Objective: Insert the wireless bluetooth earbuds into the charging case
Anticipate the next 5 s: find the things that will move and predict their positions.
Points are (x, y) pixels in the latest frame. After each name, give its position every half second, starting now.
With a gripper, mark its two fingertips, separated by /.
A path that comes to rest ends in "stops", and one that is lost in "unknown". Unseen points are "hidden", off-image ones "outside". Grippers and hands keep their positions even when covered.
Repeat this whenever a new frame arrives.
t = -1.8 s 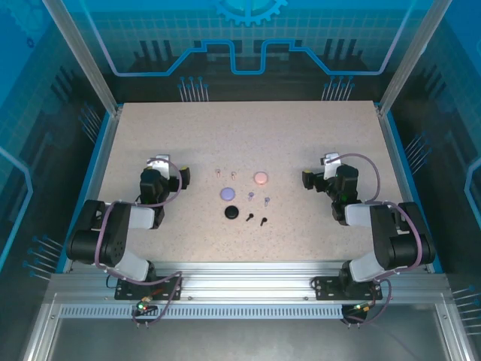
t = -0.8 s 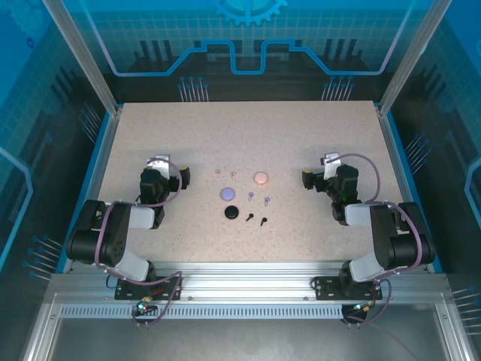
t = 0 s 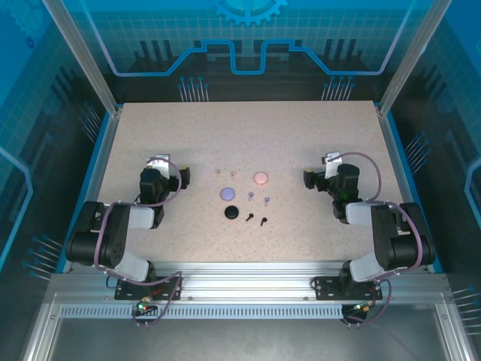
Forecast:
black charging case: (232, 212) (232, 212) (232, 212) (232, 212) (232, 212) (232, 212) (232, 212) (232, 212) (232, 213) (231, 207) (228, 178)
robot's left gripper: (158, 167)/(183, 168) (150, 149)/(177, 148) (159, 160)/(185, 153) (162, 174)/(185, 161) (151, 177)/(169, 159) (148, 185)/(163, 164) (150, 185)/(164, 164) (151, 184)/(165, 163) (152, 184)/(166, 163) (156, 186)/(168, 165) (175, 184)/(185, 167)
robot's right gripper: (309, 170)/(333, 166) (314, 147)/(341, 148) (287, 167)/(313, 166) (245, 205)/(271, 196) (223, 211)/(245, 202) (223, 217)/(243, 209) (221, 215)/(238, 208) (223, 214)/(239, 208) (224, 214)/(237, 209) (226, 214)/(237, 210) (227, 170)/(239, 172)

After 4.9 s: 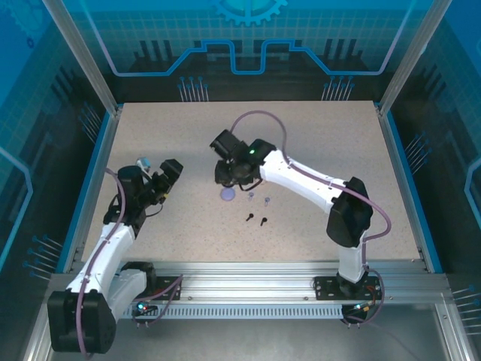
black charging case: (228, 180) (231, 173) (225, 174) (222, 174) (221, 174) (221, 174) (222, 170) (223, 164) (224, 162) (225, 164) (225, 167)
robot's left gripper: (170, 183)/(181, 166) (195, 183)/(205, 173) (210, 181)/(216, 175) (213, 179)/(217, 175) (215, 179)/(218, 176) (217, 177)/(219, 175) (218, 176)/(219, 175) (222, 170)/(224, 170) (222, 165)/(224, 166) (224, 170)/(226, 170) (224, 169)/(226, 170)
robot's right gripper: (222, 178)/(234, 178) (233, 165)/(242, 172) (222, 169)/(231, 176) (218, 167)/(227, 175) (217, 169)/(226, 177) (216, 170)/(225, 177) (212, 165)/(228, 178) (246, 149)/(267, 160) (240, 158)/(258, 153) (234, 167)/(247, 160) (232, 168)/(243, 162)

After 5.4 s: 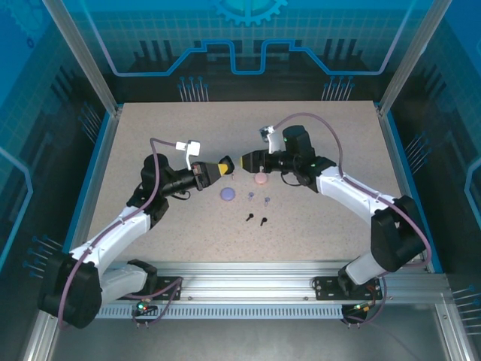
black charging case: (226, 165) (226, 162) (228, 158) (227, 157) (229, 153) (233, 143) (238, 133) (238, 129) (236, 131) (234, 132) (233, 133)
robot's left gripper: (224, 167)/(226, 167) (225, 162)/(226, 163) (226, 159)/(227, 160) (226, 159)/(227, 160) (226, 159)/(227, 159) (226, 158)/(229, 160) (214, 139)/(225, 145) (213, 126)/(226, 132) (224, 129)/(231, 134) (227, 132)/(233, 136) (229, 134)/(233, 137)
robot's right gripper: (240, 161)/(251, 158) (245, 160)/(254, 158) (242, 157)/(249, 157) (236, 159)/(242, 158) (233, 157)/(236, 157) (233, 153)/(233, 153) (246, 132)/(246, 132) (250, 129)/(250, 129) (243, 124)/(243, 124) (241, 128)/(241, 128) (238, 131)/(238, 131)

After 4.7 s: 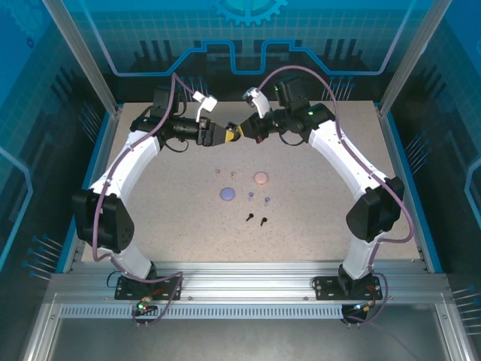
black charging case: (233, 132) (232, 133) (232, 133) (232, 132) (231, 132) (221, 138) (212, 144) (206, 145) (195, 139) stops
robot's left gripper: (229, 133)/(233, 137) (230, 135)/(234, 138) (231, 136)/(234, 139) (231, 138)/(234, 139) (231, 139)/(232, 140) (222, 146)/(224, 148) (216, 152)/(219, 155) (207, 147)/(211, 150) (198, 143)/(203, 146) stops
robot's right gripper: (239, 129)/(239, 129) (238, 131)/(238, 131) (238, 130)/(238, 130) (238, 130)/(238, 130) (237, 130)/(244, 125) (261, 141)/(276, 138) (252, 184)/(269, 186) (249, 202)/(265, 207) (246, 211)/(257, 216) stops

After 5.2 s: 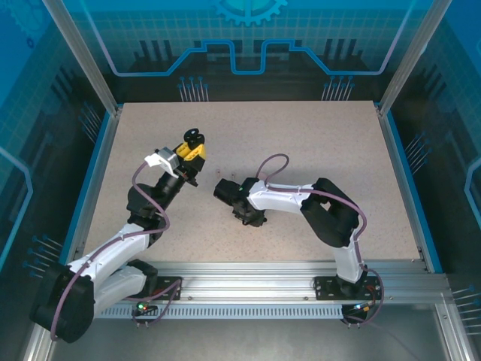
black charging case: (194, 138) (195, 139) (198, 140) (200, 142) (202, 143) (203, 143) (203, 144) (204, 144) (206, 150) (212, 158) (224, 162)
robot's left gripper: (197, 142)/(202, 145) (198, 143)/(203, 146) (201, 144)/(205, 147) (204, 146)/(208, 149) (206, 147)/(210, 150) (206, 147)/(211, 151) (207, 147)/(211, 151) (207, 147)/(211, 151) (208, 153)/(212, 157) (212, 162)/(216, 166) (225, 165)/(229, 169)
robot's right gripper: (247, 215)/(255, 219) (248, 215)/(255, 218) (249, 215)/(255, 218) (250, 215)/(253, 216) (249, 214)/(255, 216) (249, 214)/(256, 216) (250, 213)/(254, 215) (251, 213)/(253, 214) (250, 196)/(252, 197) (250, 165)/(252, 165) (241, 138)/(243, 138)

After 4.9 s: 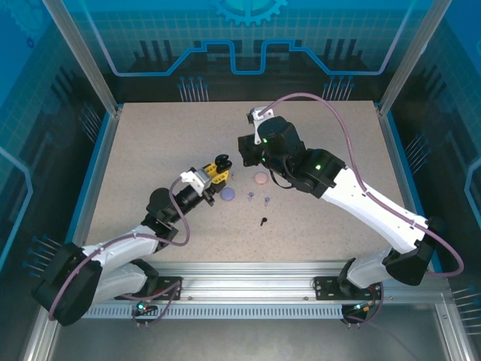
robot's left gripper: (223, 167)/(227, 171) (227, 160)/(231, 164) (229, 158)/(233, 163) (231, 159)/(234, 164) (231, 161)/(235, 165) (232, 161)/(235, 166) stops
robot's right gripper: (243, 139)/(245, 139) (238, 146)/(240, 144) (232, 151)/(234, 149) (230, 152)/(232, 151) (233, 153)/(234, 152) (234, 153)/(235, 152) (237, 151)/(237, 150) (235, 152)/(236, 152) (230, 157)/(230, 157) (229, 157)/(229, 157) (240, 153)/(240, 153)

